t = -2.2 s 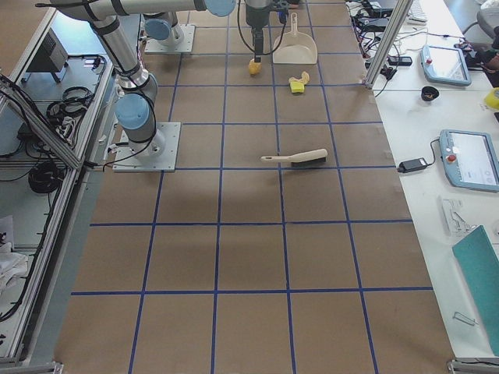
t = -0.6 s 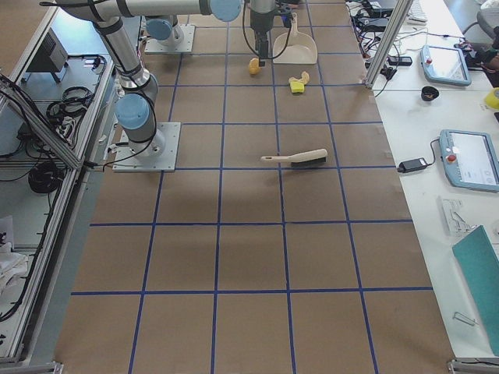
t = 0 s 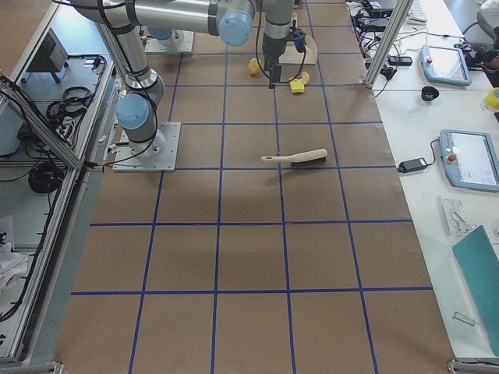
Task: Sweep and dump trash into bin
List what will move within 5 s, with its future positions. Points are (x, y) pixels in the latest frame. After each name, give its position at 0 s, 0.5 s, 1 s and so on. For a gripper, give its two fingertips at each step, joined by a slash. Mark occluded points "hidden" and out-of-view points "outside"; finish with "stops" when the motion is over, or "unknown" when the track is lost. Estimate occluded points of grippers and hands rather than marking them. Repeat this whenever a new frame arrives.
robot's left gripper: outside outside outside outside outside outside outside outside outside (286, 7)/(302, 5) (281, 11)/(297, 11)
robot's right gripper: (267, 72)/(271, 88) (278, 92)/(284, 108) (278, 114)/(285, 131) (273, 126)/(279, 144) (274, 134)/(281, 152) (274, 140)/(281, 158) (272, 146)/(278, 164) (271, 151)/(277, 168) (270, 154)/(275, 170) (270, 157)/(274, 169) (269, 158)/(273, 169)

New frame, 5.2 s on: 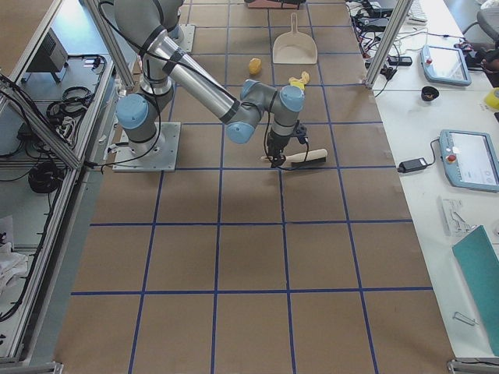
beige hand brush: (299, 158) (299, 158) (298, 158) (298, 157) (299, 153) (301, 150) (300, 141) (299, 130) (299, 120) (299, 110) (299, 100)
beige dustpan: (295, 46) (295, 46) (295, 46) (295, 46) (296, 46) (297, 47) (298, 48) (299, 50) (300, 52) stops
robot's left gripper: (282, 10)/(297, 11) (286, 12)/(301, 14) (289, 16)/(303, 17) (290, 19)/(302, 20) (292, 21)/(299, 22) (293, 22)/(299, 22) (295, 22)/(300, 22) (295, 23)/(301, 24) (296, 26)/(302, 26) stops
robot's right gripper: (270, 159)/(273, 168) (270, 159)/(273, 168) (270, 160)/(273, 167) (271, 161)/(272, 166) (272, 161)/(274, 166) (273, 155)/(274, 160) (273, 147)/(275, 152) (273, 135)/(274, 139) (269, 119)/(270, 123) (265, 106)/(266, 111) (270, 96)/(270, 101)

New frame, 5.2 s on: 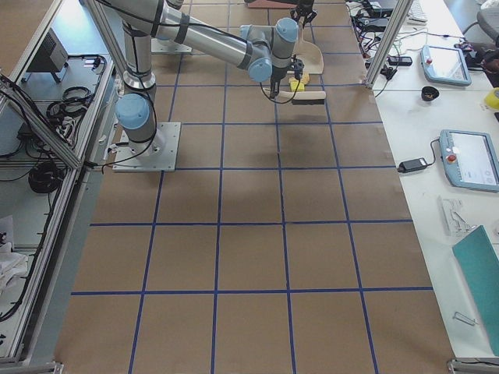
beige hand brush: (299, 97) (297, 95) (295, 93) (294, 91) (292, 86) (290, 81) (290, 76) (290, 71) (290, 67) (290, 63) (285, 64)
yellow sponge: (297, 87) (297, 86) (297, 86) (297, 84) (297, 80) (297, 76) (297, 70) (297, 66) hidden hidden hidden
small croissant piece: (301, 79) (301, 79) (301, 79) (302, 78) (305, 76) (308, 74) (309, 67) (310, 62) stops
robot's right gripper: (272, 94)/(272, 98) (279, 87)/(279, 91) (274, 84)/(274, 88) (268, 86)/(268, 90) (265, 83)/(265, 87) (265, 79)/(265, 83) (266, 72)/(266, 76) (267, 66)/(267, 70) (268, 62)/(267, 66) (267, 57)/(266, 62) (265, 57)/(265, 62)

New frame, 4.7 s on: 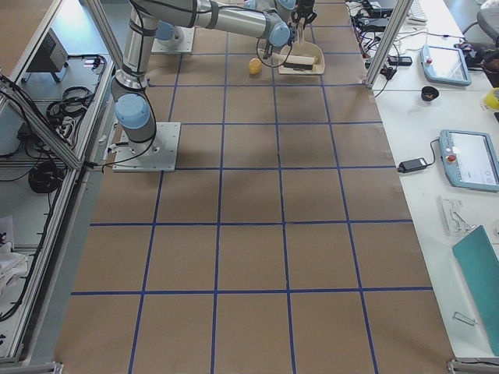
beige hand brush: (290, 61) (280, 67) (269, 73) (260, 76) (252, 77) (244, 78) (241, 78) (241, 77) (241, 76) (242, 75) (243, 73)
beige dustpan: (301, 55) (296, 51) (292, 48) (286, 46) (280, 45) (273, 43) (268, 43) (264, 42) (261, 42) stops
yellow sponge: hidden hidden (286, 57) (281, 56) (275, 55) (269, 53) (264, 53) (259, 52) stops
small croissant piece: (312, 60) (306, 58) (300, 57) (294, 55) (288, 54) (282, 53) (277, 53) (272, 52) stops
robot's left gripper: (297, 30)/(303, 30) (296, 25)/(302, 26) (292, 17)/(298, 18) (291, 14)/(297, 15) (286, 5)/(293, 6) (279, 9)/(285, 10) (274, 10)/(280, 12) (268, 11)/(274, 13) (267, 14)/(273, 15) (266, 15)/(272, 16) (261, 19)/(267, 20)
robot's right gripper: (266, 55)/(265, 59) (262, 63)/(262, 67) (245, 70)/(245, 74) (227, 77)/(227, 81) (220, 76)/(219, 80) (217, 73)/(216, 77) (218, 73)/(217, 77) (217, 73)/(217, 77) (218, 72)/(217, 75) stops

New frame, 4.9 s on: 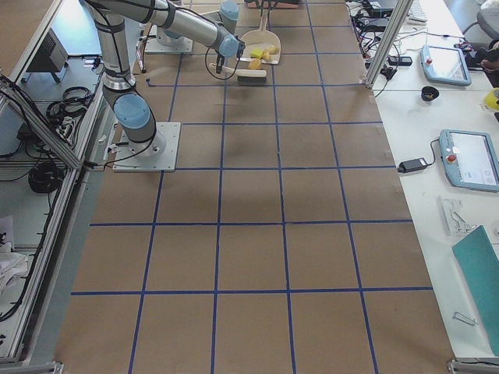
beige hand brush: (242, 74) (246, 68) (250, 62) (253, 56) (252, 54) (255, 56) (260, 61) (267, 67) (276, 76) (287, 94) (298, 112)
yellow sponge: (257, 53) (256, 51) (256, 48) (256, 46) (254, 44) (254, 42) (255, 42) (257, 41) hidden hidden hidden
orange potato-like lump: (254, 65) (254, 59) (255, 52) (255, 46) (255, 45) (256, 45) (257, 47) (259, 48) (262, 47) hidden hidden
robot's right gripper: (219, 70)/(218, 74) (222, 64)/(221, 68) (226, 59)/(225, 63) (230, 52)/(229, 56) (231, 49)/(230, 53) (229, 50)/(227, 53) (233, 59)/(232, 62) (240, 64)/(240, 68) (249, 75)/(250, 79) (262, 96)/(262, 100) (269, 114)/(270, 119)

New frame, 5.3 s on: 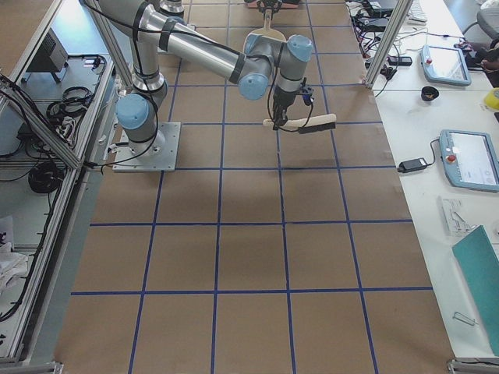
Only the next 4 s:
beige hand brush: (305, 123) (308, 136) (306, 144) (304, 148) (304, 151) stops
beige dustpan: (265, 40) (266, 40) (267, 40) (267, 40) (268, 40) (268, 40) (268, 30) (267, 20) (267, 9)
yellow sponge: hidden (262, 39) (263, 40) (263, 40) (264, 40) (265, 39) (264, 29) (264, 19) (263, 9)
small croissant piece: hidden (277, 48) (277, 49) (278, 49) (279, 49) (280, 48) (280, 38) (279, 27) (279, 17)
orange potato-like lump: hidden (264, 45) (264, 46) (264, 47) (266, 46) (267, 46) (266, 35) (266, 24) (265, 13)
robot's left gripper: (265, 21)/(272, 21) (269, 21)/(271, 21) (267, 19)/(274, 19) (265, 18)/(275, 19) (267, 20)/(274, 21) (270, 18)/(276, 18) (273, 15)/(278, 16) (270, 7)/(276, 8) outside
robot's right gripper: (274, 125)/(275, 130) (278, 137)/(279, 142) (276, 143)/(276, 148) (272, 147)/(272, 151) (272, 150)/(272, 155) (274, 154)/(274, 158) stops

